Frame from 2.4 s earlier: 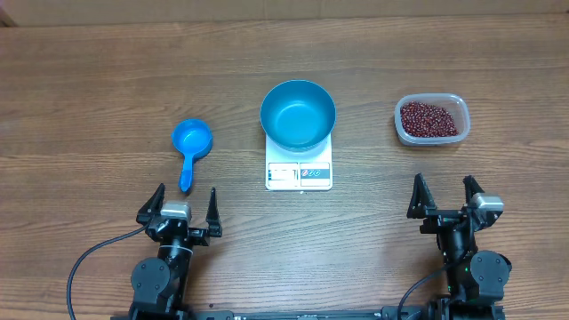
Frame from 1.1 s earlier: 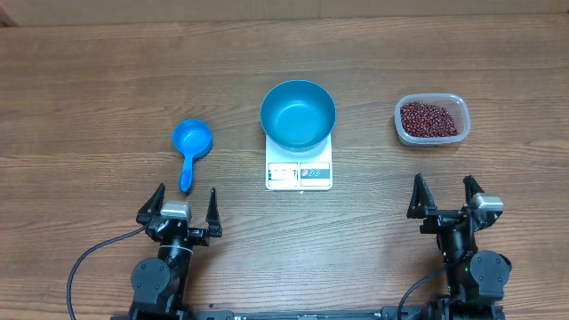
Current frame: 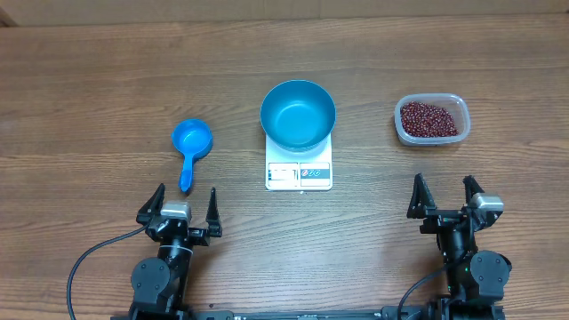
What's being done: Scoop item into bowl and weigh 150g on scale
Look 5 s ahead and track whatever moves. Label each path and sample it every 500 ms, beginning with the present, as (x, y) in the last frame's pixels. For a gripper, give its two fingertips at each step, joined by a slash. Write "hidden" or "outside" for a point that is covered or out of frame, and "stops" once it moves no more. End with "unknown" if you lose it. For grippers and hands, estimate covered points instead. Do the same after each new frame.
robot's left gripper: (165, 186)/(212, 190) (165, 186)/(213, 190) (165, 186)/(213, 190) (165, 186)/(213, 190) (165, 186)/(212, 190) (165, 186)/(212, 190) (165, 186)/(213, 190) (165, 186)/(213, 190) (164, 186)/(212, 190) (160, 191)/(208, 194) (139, 139)/(200, 146)

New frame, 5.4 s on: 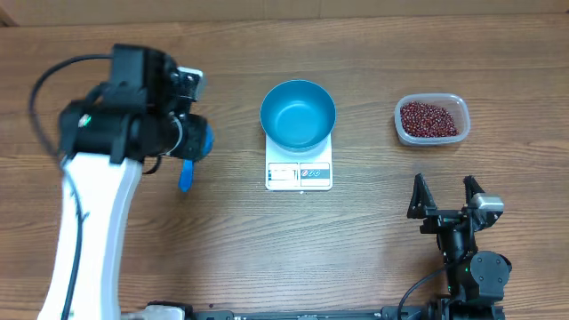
blue plastic scoop: (191, 147) (191, 147) (191, 147) (192, 146) (194, 145) (195, 145) (195, 145) (193, 134) (192, 99) (191, 59) (202, 38)
robot's left gripper: (194, 137)/(202, 138) (152, 159)/(191, 158) (163, 163)/(195, 166) (175, 167)/(198, 169) (184, 158)/(204, 162) (187, 157)/(199, 159) (189, 158)/(200, 159) (188, 150)/(195, 150) (183, 96)/(188, 95) (192, 64)/(195, 61) (205, 63)/(205, 63)
robot's right gripper: (420, 177)/(466, 178) (420, 177)/(466, 178) (420, 177)/(466, 178) (420, 177)/(466, 178) (420, 177)/(466, 178) (420, 177)/(466, 178) (420, 177)/(466, 178) (420, 177)/(466, 178) (420, 177)/(466, 178) (420, 177)/(466, 178) (407, 180)/(452, 171)

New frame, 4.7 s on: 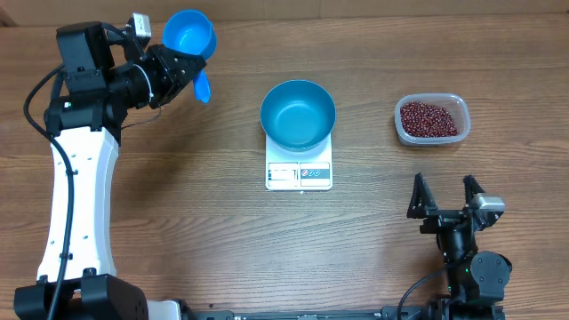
blue plastic scoop: (191, 43) (210, 36) (229, 29) (262, 24) (304, 20) (335, 18) (339, 19) (342, 19) (356, 41) (398, 58) (436, 92)
robot's left gripper: (200, 64)/(202, 62) (205, 63)/(205, 63) (228, 42)/(228, 42) (288, 46)/(288, 46) (321, 36)/(321, 36) (341, 36)/(341, 36) (351, 38)/(351, 38) (342, 40)/(359, 36) (287, 77)/(313, 74) (241, 106)/(280, 109) (225, 108)/(267, 112)
robot's right gripper: (418, 177)/(463, 177) (415, 173)/(463, 163) (393, 123)/(425, 114) (336, 116)/(335, 110) (331, 75)/(328, 74) (330, 70)/(328, 72) (329, 69)/(329, 70) (329, 71)/(329, 71) (340, 98)/(340, 98) (377, 109)/(377, 109) (433, 137)/(433, 137)

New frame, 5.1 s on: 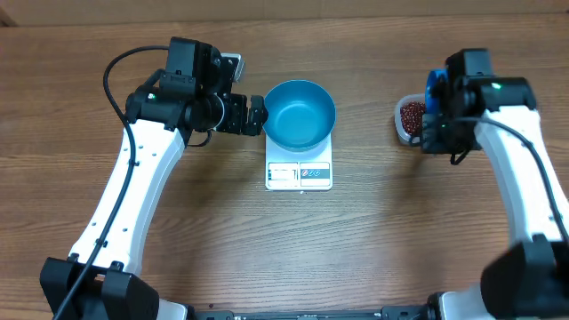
blue plastic scoop: (443, 100) (445, 120) (453, 114) stops
robot's left gripper: (224, 111)/(266, 115) (233, 125)/(270, 134) (276, 167)/(276, 167) (300, 183)/(300, 183) (301, 180)/(301, 180) (306, 179)/(306, 179) (318, 170)/(318, 170) (316, 165)/(316, 165) (324, 166)/(324, 166) (315, 170)/(315, 170) (308, 170)/(308, 170)
robot's right gripper: (434, 147)/(434, 147) (439, 160)/(439, 160) (443, 149)/(443, 149) stops

